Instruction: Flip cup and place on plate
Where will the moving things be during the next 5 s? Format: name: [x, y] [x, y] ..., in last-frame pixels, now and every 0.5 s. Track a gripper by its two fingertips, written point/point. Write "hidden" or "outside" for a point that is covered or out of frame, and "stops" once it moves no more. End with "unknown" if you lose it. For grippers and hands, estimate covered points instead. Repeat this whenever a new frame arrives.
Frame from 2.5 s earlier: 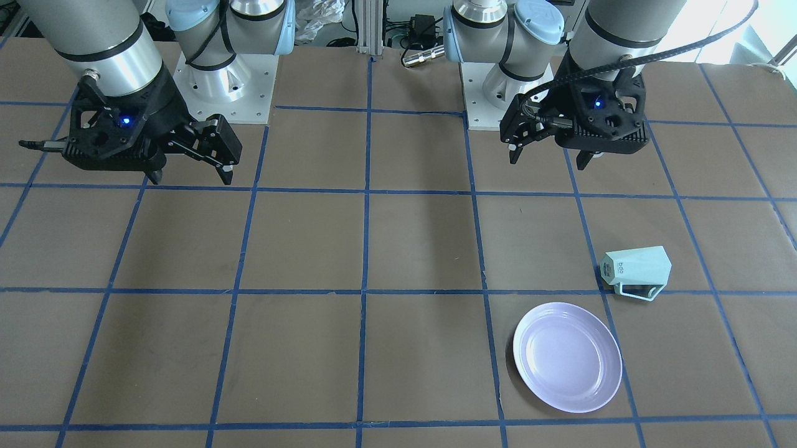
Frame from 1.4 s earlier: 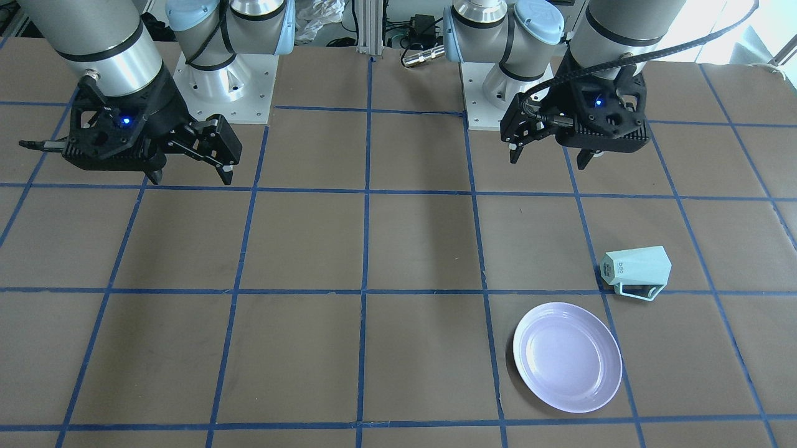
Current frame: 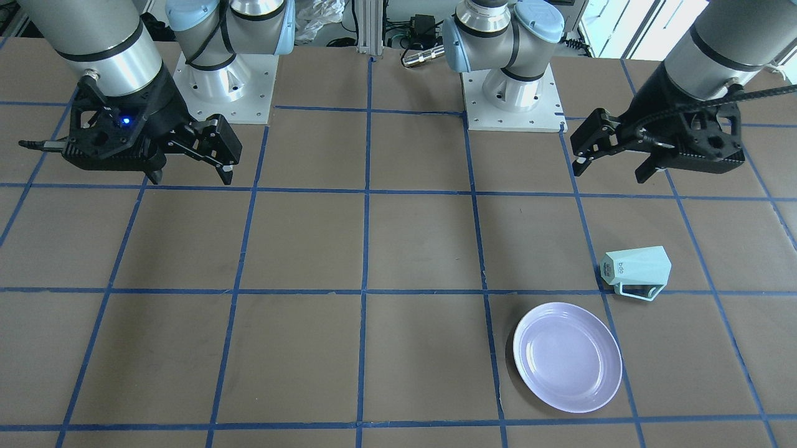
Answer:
robot's left gripper: [635, 179]/[577, 173] [673, 188]/[621, 180] [703, 211]/[659, 199] [720, 233]/[684, 219] [716, 252]/[692, 238] [702, 265]/[687, 253] [677, 266]/[670, 255] [663, 260]/[661, 248] [649, 262]/[650, 249] [644, 264]/[644, 254] [643, 260]/[643, 258]

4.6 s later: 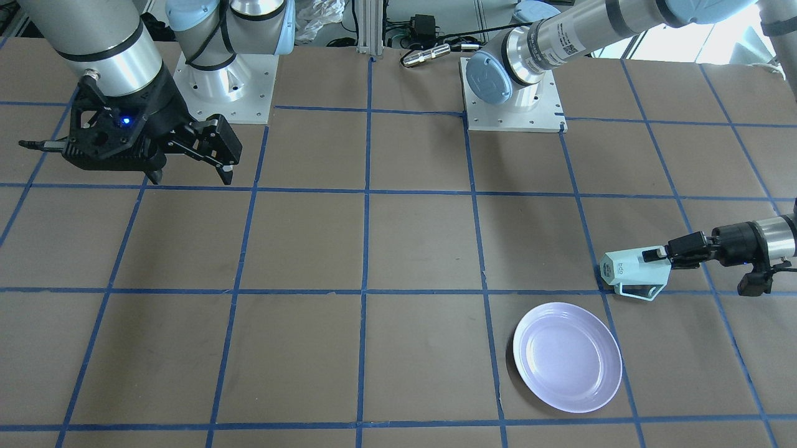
mint green faceted cup: [636, 269] [645, 264] [653, 260] [662, 256] [674, 252] [669, 261] [647, 283] [624, 304] [599, 319] [589, 330] [581, 340]
robot's left gripper: [643, 263]/[644, 255] [644, 260]/[644, 258] [651, 256]/[651, 254] [663, 246]/[662, 244] [674, 239]/[672, 237] [668, 249]/[665, 248] [635, 268]/[630, 267] [605, 290]/[600, 289] [582, 300]/[577, 299] [575, 313]/[570, 311] [565, 322]/[561, 320]

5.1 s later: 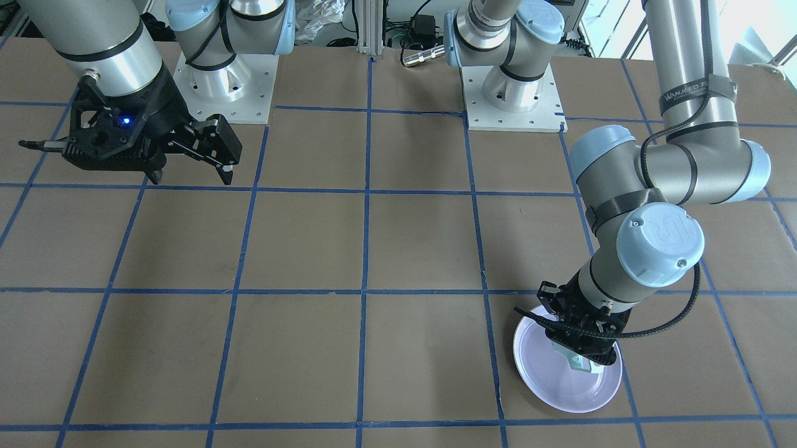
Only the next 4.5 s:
robot's left gripper: [565, 324]/[560, 321] [560, 332]/[556, 329] [558, 333]/[553, 330] [567, 339]/[544, 328] [588, 339]/[539, 316] [597, 312]/[543, 290] [583, 249]/[524, 235] [574, 191]/[513, 186] [565, 150]/[507, 152] [549, 138]/[490, 141]

